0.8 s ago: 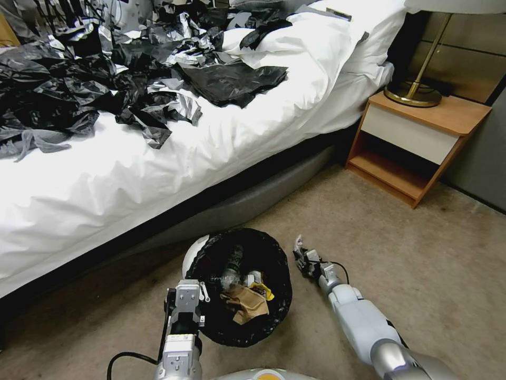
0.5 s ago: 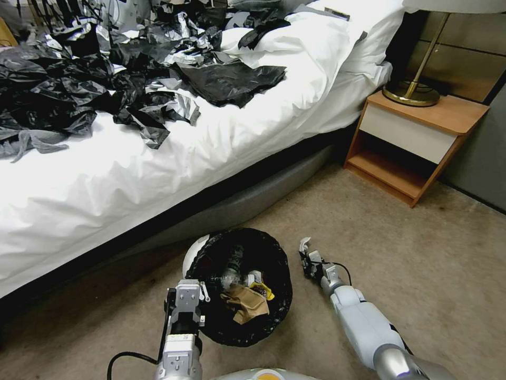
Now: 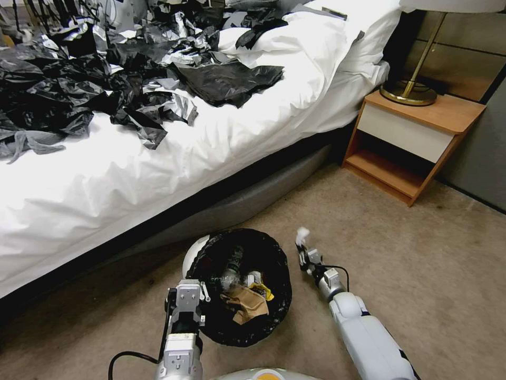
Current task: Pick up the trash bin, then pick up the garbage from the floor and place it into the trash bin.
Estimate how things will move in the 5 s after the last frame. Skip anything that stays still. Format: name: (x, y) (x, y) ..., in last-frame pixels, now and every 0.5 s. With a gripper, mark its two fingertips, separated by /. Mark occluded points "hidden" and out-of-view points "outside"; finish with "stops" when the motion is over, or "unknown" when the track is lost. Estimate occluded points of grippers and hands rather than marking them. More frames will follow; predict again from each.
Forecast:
white plastic wrapper: (302, 237) (277, 190) (259, 234) (240, 279) (221, 304) stops
robot's right gripper: (299, 250)/(299, 250) (269, 198)/(269, 198) (235, 284)/(235, 284) (238, 279)/(230, 291) (243, 262)/(221, 294) (283, 207)/(245, 240) (351, 223)/(308, 230) (354, 225)/(313, 231) (350, 222)/(309, 228) (350, 219)/(309, 226) (348, 217)/(307, 224)

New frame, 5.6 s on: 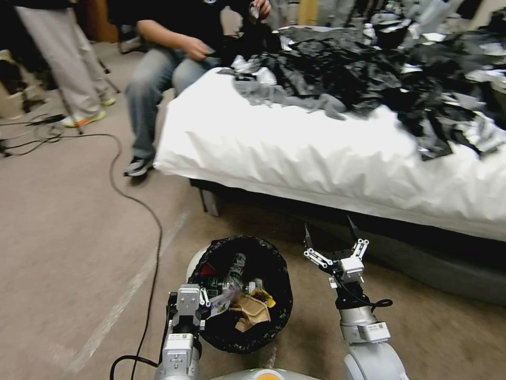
trash bin with black liner: (240, 293) (238, 291) (235, 285) (232, 280) (230, 278) (232, 281) (236, 287) (234, 304) (232, 295) stops
white plastic wrapper: (221, 302) (220, 301) (216, 295) (213, 292) (210, 290) (213, 295) (219, 305) (224, 323) (226, 315) stops
robot's left gripper: (196, 270)/(197, 270) (194, 268)/(194, 268) (190, 263)/(190, 263) (186, 259)/(186, 259) (183, 258)/(183, 258) (181, 259)/(181, 259) (188, 272)/(188, 272) (192, 296)/(192, 296) (192, 283)/(195, 282) (180, 276)/(200, 268) (160, 263)/(197, 254)
robot's right gripper: (347, 218)/(306, 225) (346, 218)/(306, 225) (345, 218)/(305, 226) (345, 219)/(305, 227) (344, 220)/(304, 229) (342, 222)/(303, 230) (343, 224)/(303, 233) (344, 226)/(305, 235) (339, 229)/(300, 240) stops

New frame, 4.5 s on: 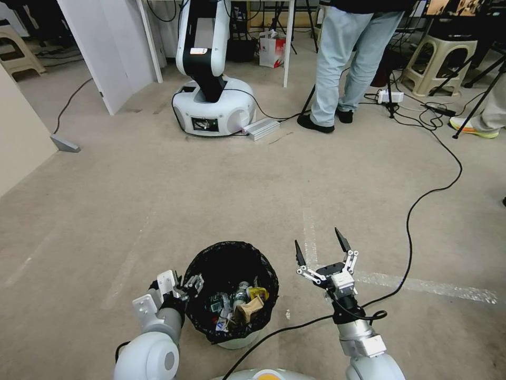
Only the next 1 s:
robot's left gripper: (180, 276)/(200, 268) (160, 263)/(197, 254) (165, 264)/(208, 266)
robot's right gripper: (334, 230)/(296, 243) (335, 230)/(297, 241) (357, 229)/(314, 233)

